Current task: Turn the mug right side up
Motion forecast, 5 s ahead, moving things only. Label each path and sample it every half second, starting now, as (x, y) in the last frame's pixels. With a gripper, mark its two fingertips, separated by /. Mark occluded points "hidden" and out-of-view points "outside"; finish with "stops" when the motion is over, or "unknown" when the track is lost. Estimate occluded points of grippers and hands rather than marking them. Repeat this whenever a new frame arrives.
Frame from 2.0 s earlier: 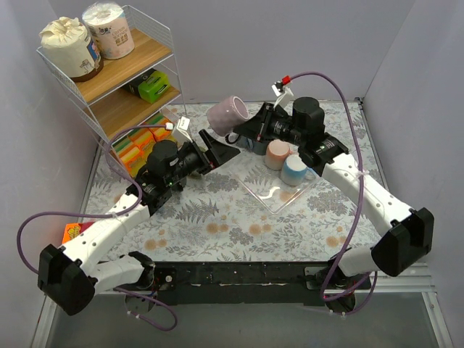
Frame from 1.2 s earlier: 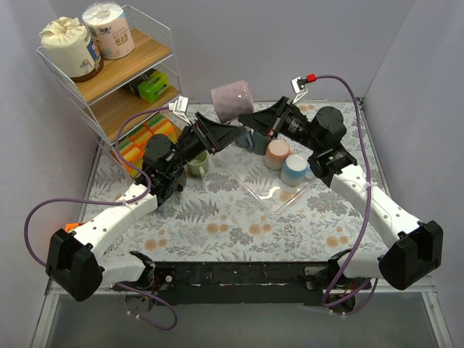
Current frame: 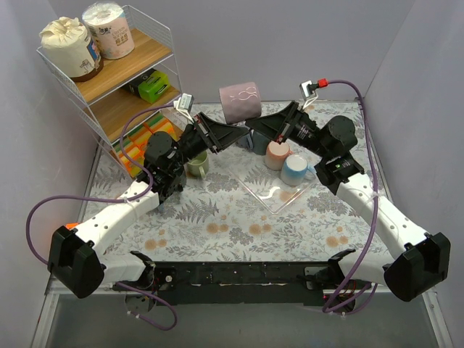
purple mug: (240, 104) (225, 122) (210, 140) (194, 171) (188, 190) (186, 202) stops
robot's left gripper: (246, 129)/(247, 128) (237, 127)/(238, 125) (220, 152)/(223, 151) (192, 193)/(196, 191) (189, 208)/(193, 207) (189, 221)/(193, 220) (185, 222)/(198, 217) (183, 203)/(208, 192) (197, 177)/(222, 167) (225, 170)/(250, 165) (244, 179)/(269, 176)
robot's right gripper: (246, 122)/(246, 122) (249, 128)/(251, 128) (257, 137)/(264, 140) (262, 149)/(271, 152) (267, 153)/(278, 156) (271, 154)/(282, 156) (274, 153)/(288, 156) (288, 151)/(303, 156) (305, 161)/(320, 166) (313, 160)/(323, 165) (315, 159)/(325, 164)

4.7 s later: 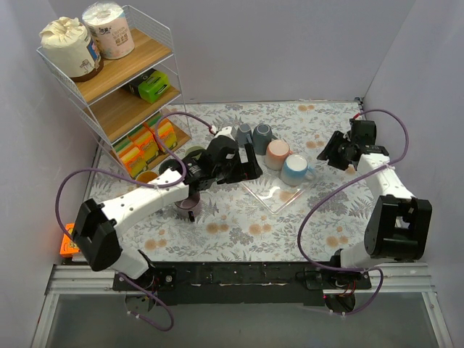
light blue and white mug: (295, 170) (295, 170) (295, 170) (294, 170) (291, 168) (291, 168) (289, 159) (280, 152) (279, 137) (276, 130) (275, 128)
robot's left gripper: (236, 176)/(261, 172) (247, 176)/(271, 174) (247, 175)/(272, 174) (243, 176)/(268, 176) (241, 173)/(265, 173) (239, 176)/(264, 176) (237, 176)/(262, 175) (241, 180)/(263, 178) (260, 169)/(275, 170) (271, 154)/(281, 157) (276, 151)/(280, 150)
robot's right gripper: (318, 157)/(327, 162) (314, 162)/(327, 165) (308, 169)/(317, 167) (308, 171)/(315, 165) (304, 173)/(307, 170) (303, 174)/(305, 172) (301, 166)/(303, 164) (287, 163)/(288, 163) (285, 145)/(285, 146) (283, 142)/(282, 143) (279, 144)/(279, 145)

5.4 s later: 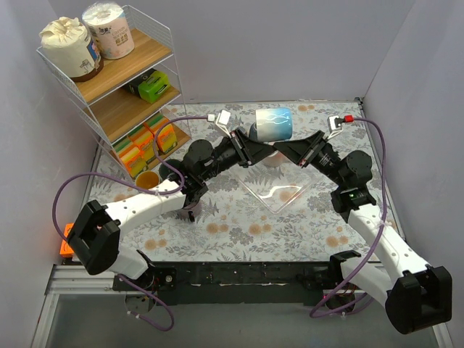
light blue and white mug: (273, 125) (272, 131) (259, 143) (240, 159) (223, 176) hidden hidden (210, 189) stops
robot's left gripper: (274, 148)/(276, 148) (272, 151)/(273, 151) (254, 152)/(257, 151) (232, 169)/(235, 168) (221, 187)/(225, 187) (207, 201)/(211, 200) (209, 199)/(215, 198) (203, 194)/(229, 188) (212, 176)/(238, 171) (217, 166)/(240, 158) (219, 163)/(242, 156)
robot's right gripper: (274, 144)/(274, 144) (273, 148)/(273, 149) (265, 160)/(267, 161) (265, 166)/(269, 168) (267, 173)/(271, 175) (270, 177)/(275, 179) (272, 181)/(279, 184) (275, 160)/(290, 162) (281, 154)/(295, 147) (282, 158)/(290, 150) (284, 159)/(289, 152)

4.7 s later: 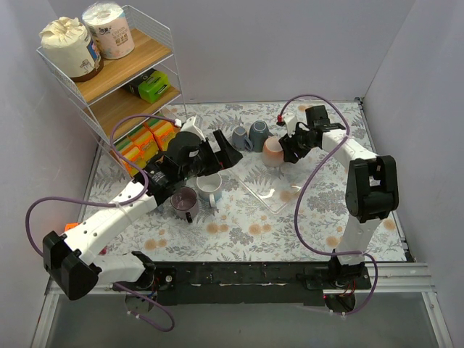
salmon pink mug: (274, 152) (274, 152) (273, 152) (273, 152) (269, 155) (262, 151) (261, 139) (259, 127) (258, 121) stops
robot's left gripper: (219, 163)/(242, 155) (219, 163)/(242, 155) (216, 162)/(239, 155) (214, 167)/(237, 160) (217, 167)/(239, 160) (233, 166)/(251, 164) (242, 158)/(257, 159) (246, 147)/(257, 148) (255, 144)/(259, 144) (259, 148)/(263, 148) (259, 149)/(261, 149)
robot's right gripper: (284, 159)/(291, 152) (284, 159)/(288, 154) (283, 159)/(288, 153) (286, 156)/(286, 155) (280, 162)/(281, 161) (268, 158)/(269, 158) (263, 142)/(263, 143) (262, 138)/(262, 138) (260, 139)/(259, 139) (257, 140)/(257, 140) (254, 142)/(254, 142)

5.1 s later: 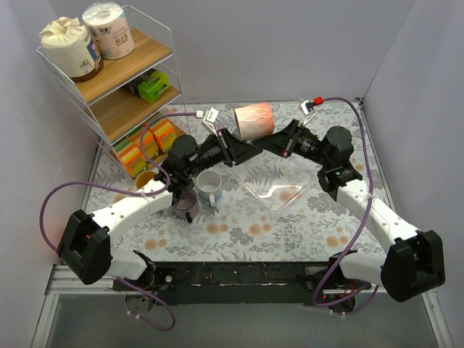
salmon pink mug: (254, 122) (253, 122) (252, 124) (250, 125) (247, 128) (246, 128) (246, 128) (245, 127) (217, 137) (181, 152) (164, 173)
robot's left gripper: (259, 149)/(261, 148) (257, 148)/(259, 148) (249, 149)/(253, 148) (241, 142)/(250, 139) (245, 150)/(253, 152) (249, 153)/(252, 154) (248, 153)/(250, 153) (247, 151)/(249, 150) (219, 150)/(222, 148) (182, 169)/(186, 168) (165, 193)/(169, 191)
robot's right gripper: (254, 141)/(254, 142) (253, 141)/(253, 141) (250, 143)/(251, 144) (249, 142)/(250, 142) (247, 146)/(247, 146) (245, 147)/(246, 147) (246, 147)/(246, 147) (248, 144)/(249, 145) (253, 148)/(257, 149) (253, 155)/(257, 157) (253, 156)/(257, 158)

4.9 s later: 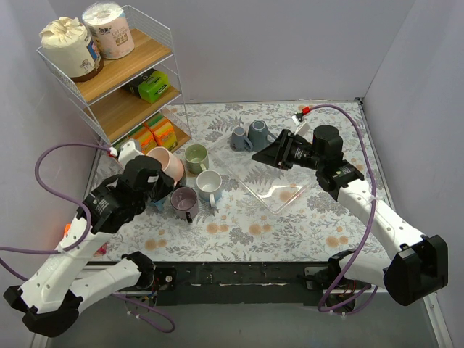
salmon pink mug: (166, 166) (159, 191) (157, 203) (159, 204) (159, 214) (160, 217) hidden hidden (160, 220) stops
robot's left gripper: (169, 181)/(172, 179) (159, 210)/(162, 207) (161, 219)/(164, 216) (159, 212)/(162, 209) (160, 228)/(163, 225) (164, 224)/(168, 221) (165, 229)/(168, 227) (161, 233)/(169, 228) (153, 222)/(178, 206) (161, 189)/(187, 175) (193, 172)/(219, 163)
robot's right gripper: (253, 156)/(257, 158) (253, 157)/(257, 159) (253, 159)/(258, 161) (253, 160)/(257, 162) (254, 159)/(258, 162) (259, 155)/(262, 158) (265, 152)/(268, 155) (266, 151)/(269, 154) (265, 150)/(270, 154) (260, 138)/(269, 137) (241, 141)/(250, 134)

